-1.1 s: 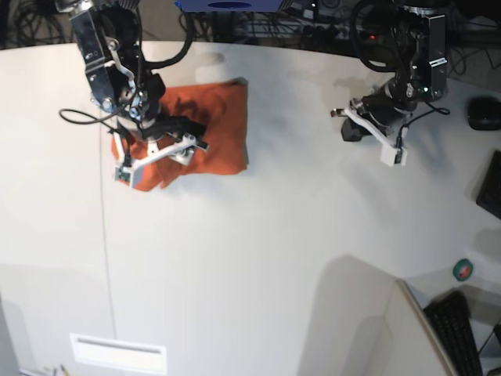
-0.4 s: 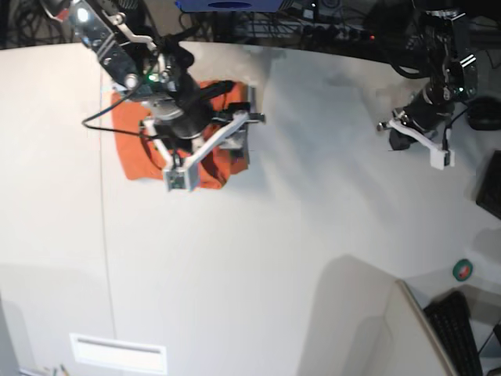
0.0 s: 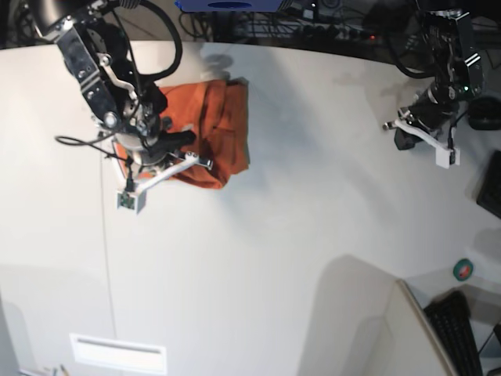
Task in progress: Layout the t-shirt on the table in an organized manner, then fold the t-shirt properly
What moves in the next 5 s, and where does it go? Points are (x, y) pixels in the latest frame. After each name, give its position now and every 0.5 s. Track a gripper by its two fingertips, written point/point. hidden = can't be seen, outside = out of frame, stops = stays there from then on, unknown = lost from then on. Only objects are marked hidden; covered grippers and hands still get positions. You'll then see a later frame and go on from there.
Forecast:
orange t-shirt: (182, 132) (183, 132) (184, 132) (186, 131) (187, 131) (187, 130) (186, 128) (193, 128) (200, 128) (198, 124) (192, 123)
robot's left gripper: (399, 147)/(399, 147) (395, 145)/(395, 145) (381, 143)/(381, 143) (321, 136)/(297, 137) (265, 127)/(226, 120) (256, 146)/(220, 143) (239, 141)/(235, 140) (260, 167)/(258, 163) (188, 177)/(189, 172) (173, 172)/(174, 167) (158, 163)/(160, 158)
robot's right gripper: (164, 178)/(163, 178) (209, 161)/(209, 161) (211, 159)/(210, 159) (185, 184)/(185, 184) (112, 174)/(112, 174) (77, 172)/(77, 172) (47, 179)/(47, 179) (30, 165)/(30, 165) (37, 150)/(37, 149) stops

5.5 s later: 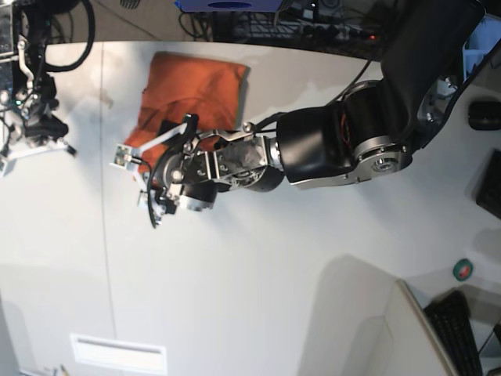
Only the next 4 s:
robot's left gripper: (152, 180)/(162, 145) (151, 244)/(147, 212) (316, 210)/(316, 210) (428, 152)/(428, 152) (429, 148)/(428, 148) (406, 129)/(406, 129) (400, 45)/(400, 45) outside outside
robot's right gripper: (37, 148)/(37, 148) (58, 142)/(58, 142) (153, 97)/(153, 97) (152, 91)/(151, 91) (164, 83)/(164, 83) (140, 76)/(140, 76) outside outside outside

